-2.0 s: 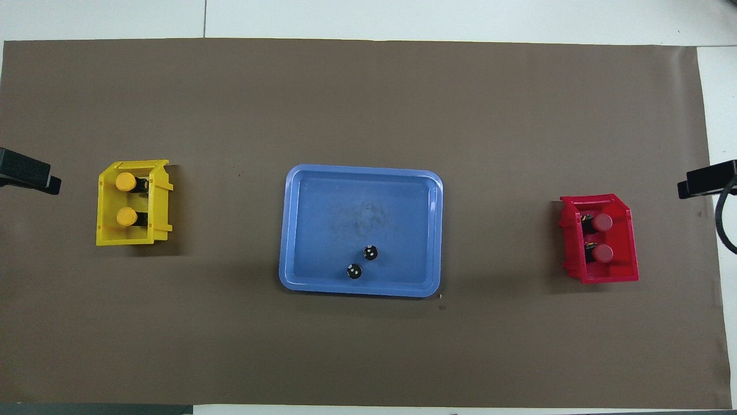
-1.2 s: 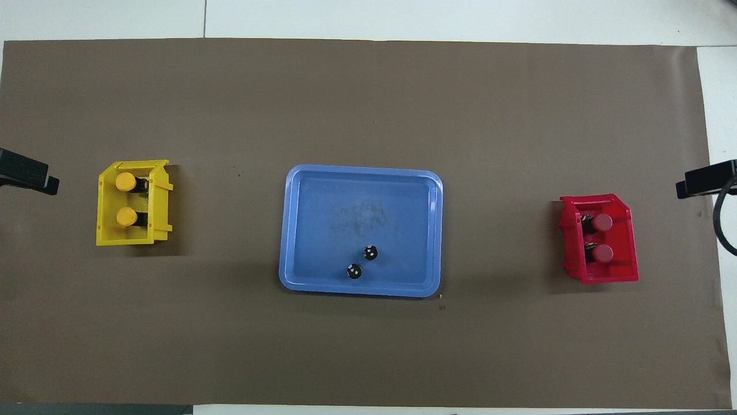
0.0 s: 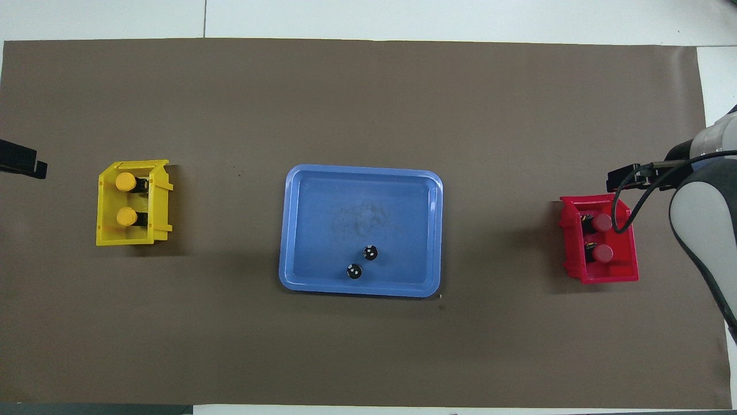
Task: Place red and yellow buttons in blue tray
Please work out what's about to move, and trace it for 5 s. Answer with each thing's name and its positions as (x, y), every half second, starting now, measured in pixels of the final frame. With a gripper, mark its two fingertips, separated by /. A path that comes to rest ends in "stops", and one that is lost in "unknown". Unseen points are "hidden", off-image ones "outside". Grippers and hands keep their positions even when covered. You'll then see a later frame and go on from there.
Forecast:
red push button: (598, 222) (598, 222) (598, 222) (598, 222) (598, 222) (598, 222) (598, 222) (592, 202) (525, 167) hidden hidden
robot's left gripper: (37, 170)/outside (38, 171)/outside (37, 171)/outside (37, 171)/outside (37, 171)/outside (45, 171)/outside (75, 176)/(17, 175) (122, 176)/(75, 176) (138, 172)/(108, 173) (131, 171)/(101, 172) (137, 174)/(107, 175)
robot's right gripper: (657, 185)/(609, 187) (626, 199)/(587, 201) (615, 209)/(582, 210) (617, 213)/(586, 214) (615, 217)/(583, 217) (612, 221)/(583, 221) (608, 222)/(590, 223) (632, 193)/(611, 195) (496, 164)/(474, 162) (372, 190)/(354, 187) (376, 198)/(357, 194)

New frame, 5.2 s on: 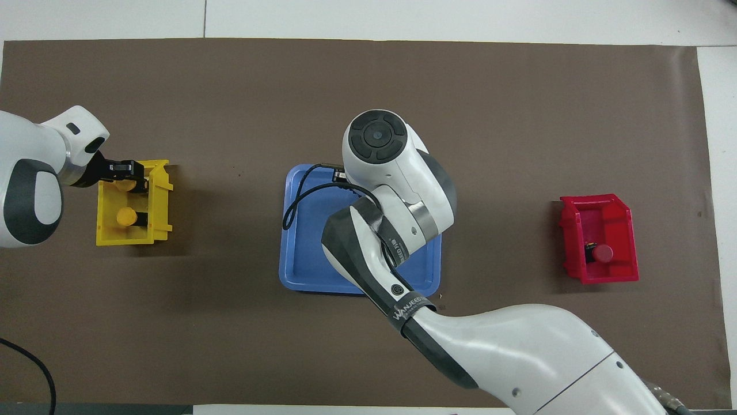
red push button: (599, 252) hidden (599, 252) (599, 252) (599, 252) (599, 252) (599, 252) (599, 252) (599, 252) (599, 252) (609, 237)
yellow push button: (131, 182) (125, 181) (148, 169) (302, 199) (332, 204) stops
robot's left gripper: (137, 174)/(109, 175) (124, 171)/(105, 172) (161, 157)/(139, 159) (314, 188)/(295, 192) (335, 192)/(317, 197) (338, 194)/(301, 203) (173, 180)/(117, 183) (110, 173)/(55, 176) (122, 191)/(94, 193) (138, 206)/(111, 208) (140, 214)/(113, 215)
robot's right gripper: (387, 193)/(357, 187) (537, 157)/(497, 155) (618, 217)/(583, 219) (619, 235)/(587, 237) (618, 242)/(587, 245) (621, 245)/(592, 247) (620, 248)/(590, 250) (618, 251)/(589, 253) (616, 252)/(589, 254) (609, 254)/(591, 255) (633, 233)/(613, 237)

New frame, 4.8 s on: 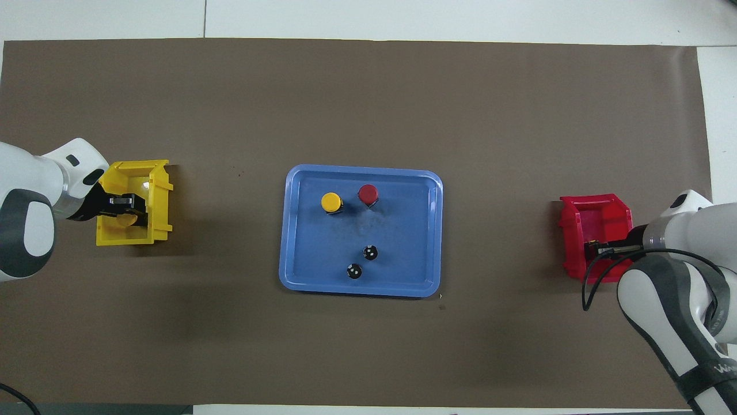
red push button: (599, 252) (612, 221) (473, 207) (434, 199) (423, 205) stops
yellow push button: (131, 217) (131, 217) (129, 214) (118, 205) (77, 188) (96, 183) (226, 200) (284, 209) (303, 210) stops
robot's left gripper: (139, 210)/(112, 212) (135, 212)/(116, 213) (133, 208)/(114, 209) (119, 200)/(99, 200) (70, 178)/(45, 179) (95, 175)/(71, 175) (240, 192)/(218, 194) (294, 203)/(274, 205) (307, 202)/(289, 204) (316, 201)/(283, 205) (287, 199)/(239, 205)
robot's right gripper: (612, 248)/(594, 250) (638, 216)/(617, 220) (482, 202)/(458, 201) (447, 197)/(425, 194) (435, 210)/(416, 208) (429, 211)/(410, 210) (497, 158)/(449, 147) (632, 143)/(572, 134) outside/(688, 171) outside/(691, 180) outside/(689, 179)

